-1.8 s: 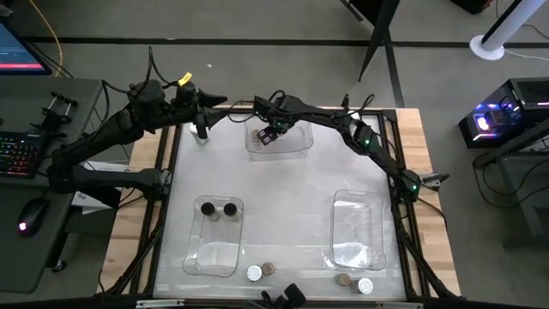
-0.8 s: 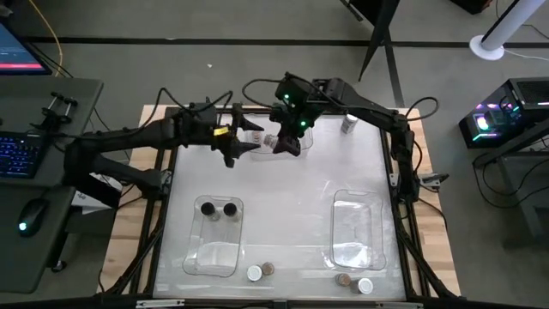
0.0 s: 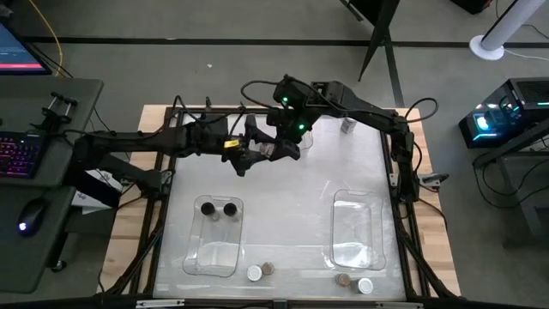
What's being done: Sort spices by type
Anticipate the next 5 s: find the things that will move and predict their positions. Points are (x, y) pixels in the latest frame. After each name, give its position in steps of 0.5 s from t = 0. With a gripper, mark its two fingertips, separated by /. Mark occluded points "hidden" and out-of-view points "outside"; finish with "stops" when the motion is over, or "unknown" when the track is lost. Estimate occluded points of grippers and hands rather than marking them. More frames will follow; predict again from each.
brown-lidded spice jar: (267, 150) (265, 154) (263, 149) (260, 137) (262, 126) (268, 128) (266, 134) stops
robot's left gripper: (278, 143)/(273, 156) (279, 149)/(276, 160) (277, 143)/(275, 153) (260, 129)/(259, 138) (262, 124)/(263, 132) (267, 128)/(268, 135) (264, 127)/(265, 135) (263, 127)/(264, 138) (270, 116)/(272, 126) (269, 116)/(272, 126) (250, 140)/(253, 149)
robot's right gripper: (271, 160)/(271, 153) (272, 163)/(271, 156) (267, 160)/(268, 152) (285, 136)/(287, 129) (298, 123)/(302, 114) (297, 125)/(302, 116) (295, 130)/(300, 120) (295, 131)/(300, 121) (293, 128)/(298, 117) (306, 132)/(311, 120) (308, 167)/(309, 155)

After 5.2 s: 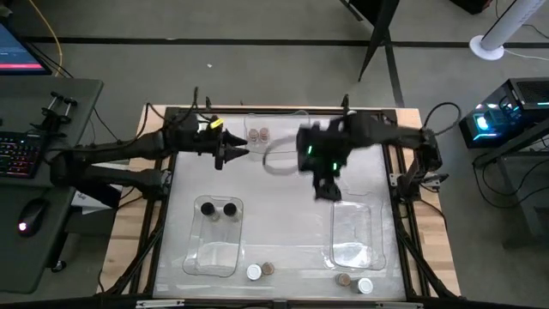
clear plastic tray: (359, 229) (359, 229) (359, 229) (361, 217) (362, 213) (363, 213) (363, 213) (363, 216) (356, 212) stops
robot's left gripper: (248, 143)/(249, 151) (247, 151)/(246, 160) stops
robot's right gripper: (316, 201)/(314, 189) (329, 280)/(331, 267) (340, 289)/(346, 276) (340, 272)/(343, 262) (331, 288)/(334, 278) (340, 292)/(343, 274) (339, 292)/(340, 272) (342, 295)/(342, 275) (342, 289)/(343, 269) (332, 282)/(333, 261) (344, 288)/(345, 267)

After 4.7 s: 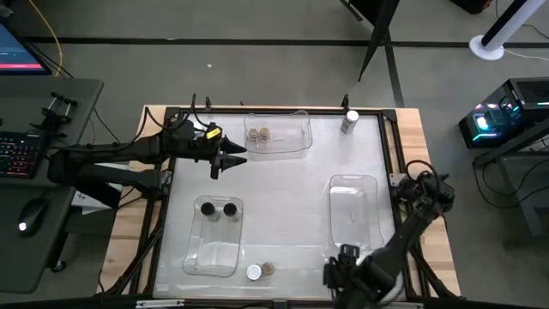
robot's left gripper: (247, 151)/(247, 160) (247, 151)/(247, 161) (247, 151)/(247, 161) (247, 151)/(247, 161) (247, 151)/(247, 161) (248, 148)/(246, 157) (231, 147)/(221, 160) (223, 146)/(222, 157) (240, 130)/(245, 140) stops
robot's right gripper: (336, 291)/(338, 269) (341, 291)/(342, 270) (341, 297)/(340, 276) (342, 293)/(341, 274) (342, 289)/(341, 278) (324, 292)/(321, 280) (275, 194)/(278, 183) (278, 128)/(285, 122) (277, 125)/(284, 122) (274, 130)/(280, 125) (273, 132)/(281, 127)

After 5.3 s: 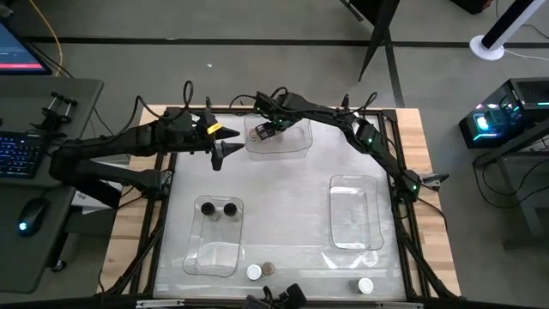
robot's right gripper: (271, 132)/(280, 128) (269, 127)/(279, 121) (286, 136)/(288, 133) (282, 139)/(282, 139) (286, 134)/(286, 134) (264, 138)/(264, 138) (256, 137)/(256, 137) (254, 132)/(254, 132) (257, 128)/(257, 128) (297, 155)/(297, 155) (296, 182)/(296, 182)

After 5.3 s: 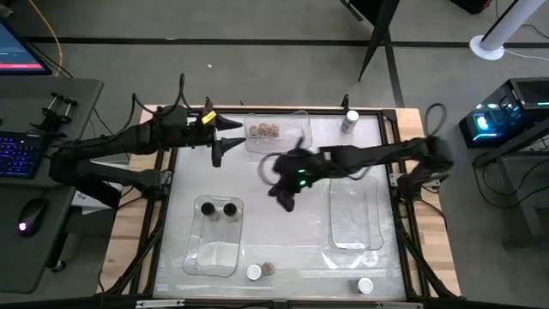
robot's left gripper: (243, 125)/(246, 138) (245, 141)/(247, 149) (244, 164)/(244, 176) (243, 171)/(242, 183) (243, 169)/(242, 182) (243, 169)/(242, 182) (238, 172)/(236, 185) (223, 151)/(222, 165) (234, 134)/(240, 144) (231, 115)/(240, 124) (234, 115)/(241, 125)
robot's right gripper: (269, 195)/(269, 194) (276, 247)/(267, 232) (275, 272)/(268, 254) (274, 282)/(267, 264) (269, 281)/(263, 263) (266, 278)/(262, 264) (279, 260)/(276, 248) (284, 172)/(284, 161) (283, 121)/(291, 116) (278, 121)/(287, 118) (279, 127)/(288, 126)

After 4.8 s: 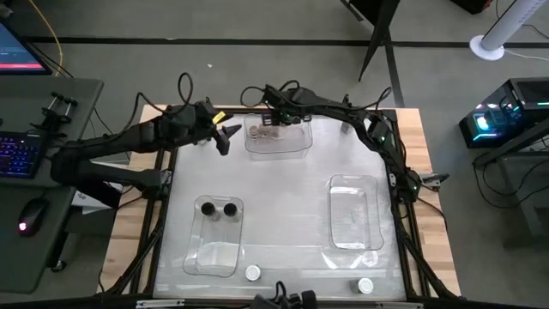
robot's left gripper: (234, 115)/(241, 125) (234, 114)/(240, 123) (233, 113)/(240, 122) (233, 113)/(240, 122) (233, 114)/(240, 123) (233, 115)/(240, 123) (233, 114)/(240, 122) (233, 114)/(240, 122) (233, 113)/(240, 121) (232, 104)/(239, 113) (235, 103)/(241, 112)
robot's right gripper: (278, 122)/(287, 121) (279, 126)/(288, 125) (278, 126)/(288, 124) (277, 126)/(289, 124) (273, 113)/(285, 111) (268, 139)/(269, 139) (271, 139)/(271, 139) (272, 133)/(272, 133) (255, 138)/(255, 138) stops

